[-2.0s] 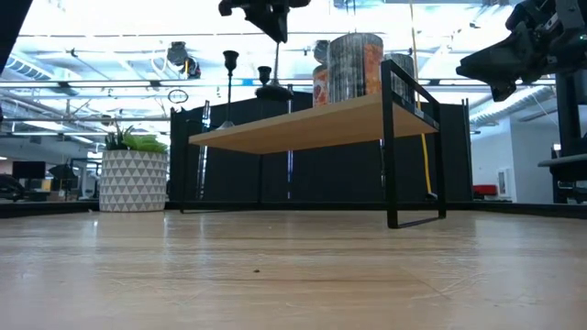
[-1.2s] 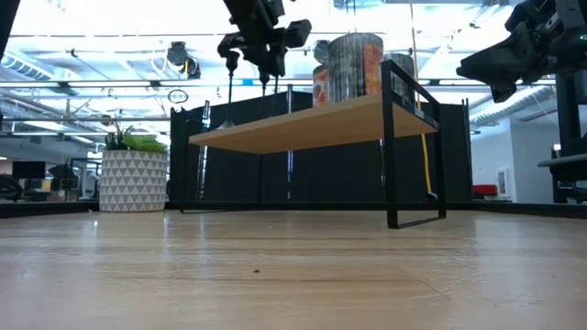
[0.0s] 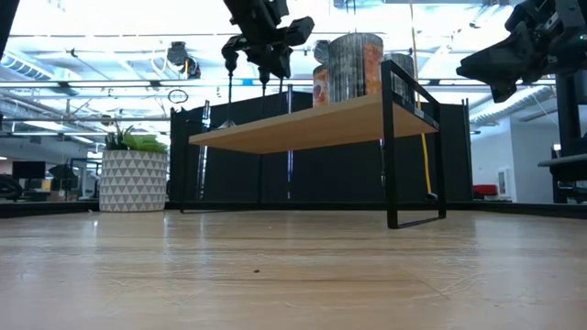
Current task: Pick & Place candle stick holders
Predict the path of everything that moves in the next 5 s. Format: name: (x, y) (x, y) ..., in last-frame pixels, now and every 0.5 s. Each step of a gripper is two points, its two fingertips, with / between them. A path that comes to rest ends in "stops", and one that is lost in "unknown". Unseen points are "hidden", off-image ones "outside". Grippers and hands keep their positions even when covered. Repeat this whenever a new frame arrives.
robot's left gripper: (286, 75)/(291, 74) (284, 77)/(289, 76) (278, 75)/(287, 74) (278, 71)/(293, 69) (271, 76)/(286, 74) (264, 76)/(281, 73) (245, 7)/outside outside (213, 3)/outside (168, 45)/(165, 17) (137, 36)/(127, 10)

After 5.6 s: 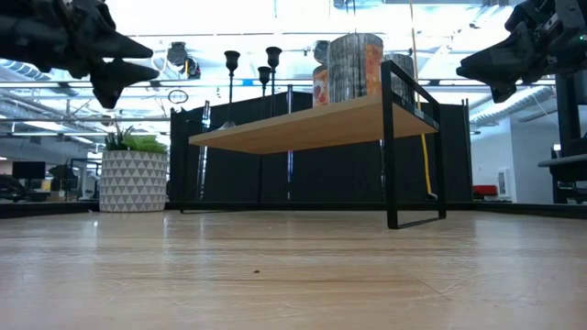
robot's left gripper: (159, 73)/(152, 53) (146, 77)/(141, 60) (135, 78)/(126, 62) (142, 93)/(134, 77) (141, 99)/(133, 83) stops
robot's right gripper: (460, 65)/(456, 73) (460, 65)/(456, 73) (464, 60)/(459, 67) (449, 101)/(448, 107) (440, 106)/(441, 110) (442, 116)/(444, 118) (441, 111)/(443, 114) (440, 99)/(442, 102) stops

